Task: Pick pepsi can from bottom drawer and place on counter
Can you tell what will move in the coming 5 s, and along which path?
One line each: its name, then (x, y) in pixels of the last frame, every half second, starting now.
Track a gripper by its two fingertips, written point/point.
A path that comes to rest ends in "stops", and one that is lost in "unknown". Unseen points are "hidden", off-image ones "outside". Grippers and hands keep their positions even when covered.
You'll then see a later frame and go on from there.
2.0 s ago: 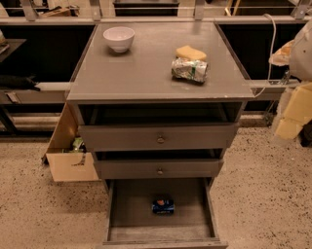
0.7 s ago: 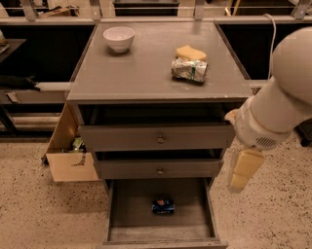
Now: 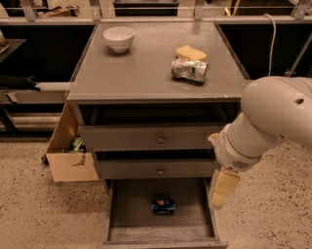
robot gripper with yellow fingers: (208, 139)/(214, 207) (193, 155)/(201, 220) (180, 172)/(189, 229) (172, 183)/(180, 236) (169, 190)/(175, 241) (170, 189)/(175, 238) (172, 191)/(174, 236) (169, 191)/(170, 233) (168, 191)/(168, 230) (168, 190)/(165, 227) (168, 192)/(164, 225)

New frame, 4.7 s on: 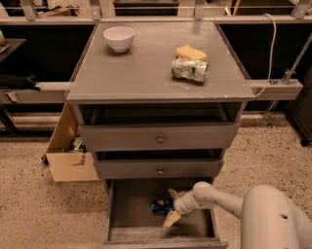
blue pepsi can: (163, 207) (163, 207) (163, 206) (164, 205) (165, 203) (166, 202) (162, 200) (154, 194) (149, 186) (146, 180) (147, 169)
robot gripper with yellow fingers: (168, 190)/(165, 226) (167, 193)/(163, 224) (167, 195)/(163, 219) (167, 196)/(165, 213) (167, 194)/(166, 211) (167, 193)/(167, 212) (163, 189)/(163, 209) (155, 183)/(156, 203) (149, 174)/(152, 195) (146, 167)/(150, 189) (148, 156)/(151, 179)

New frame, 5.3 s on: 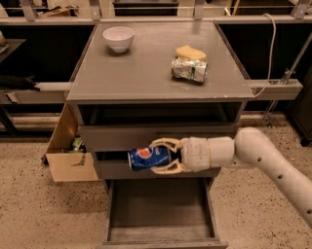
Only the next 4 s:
blue pepsi can: (149, 159) (148, 140) (146, 122) (142, 104) (135, 86) (131, 78) (129, 73) stops
robot gripper with yellow fingers: (150, 145)/(152, 169) (148, 127)/(150, 151) (147, 108)/(148, 134) (144, 89)/(144, 116) (137, 71)/(136, 98) (134, 64)/(132, 88) (132, 59)/(129, 81) (132, 60)/(129, 81) (134, 61)/(130, 83)

